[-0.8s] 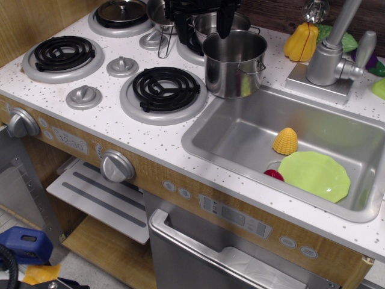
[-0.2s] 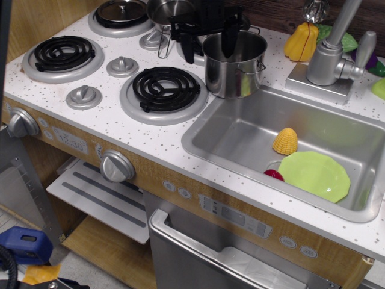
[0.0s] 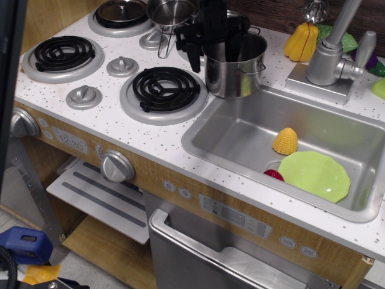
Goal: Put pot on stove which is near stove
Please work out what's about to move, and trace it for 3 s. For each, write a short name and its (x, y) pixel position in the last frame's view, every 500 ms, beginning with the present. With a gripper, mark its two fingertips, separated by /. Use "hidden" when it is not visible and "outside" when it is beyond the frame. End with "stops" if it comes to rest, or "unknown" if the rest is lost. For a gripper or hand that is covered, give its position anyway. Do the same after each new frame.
tall steel pot: (234, 64) (239, 63) (214, 54) (178, 48) (168, 53) (165, 60) (163, 64)
black robot gripper: (197, 72)/(232, 66) (206, 67)/(219, 64) (183, 54)/(191, 52) (146, 46)/(154, 44) (135, 54)/(144, 52) (131, 64)/(140, 62) (129, 70)/(138, 67)

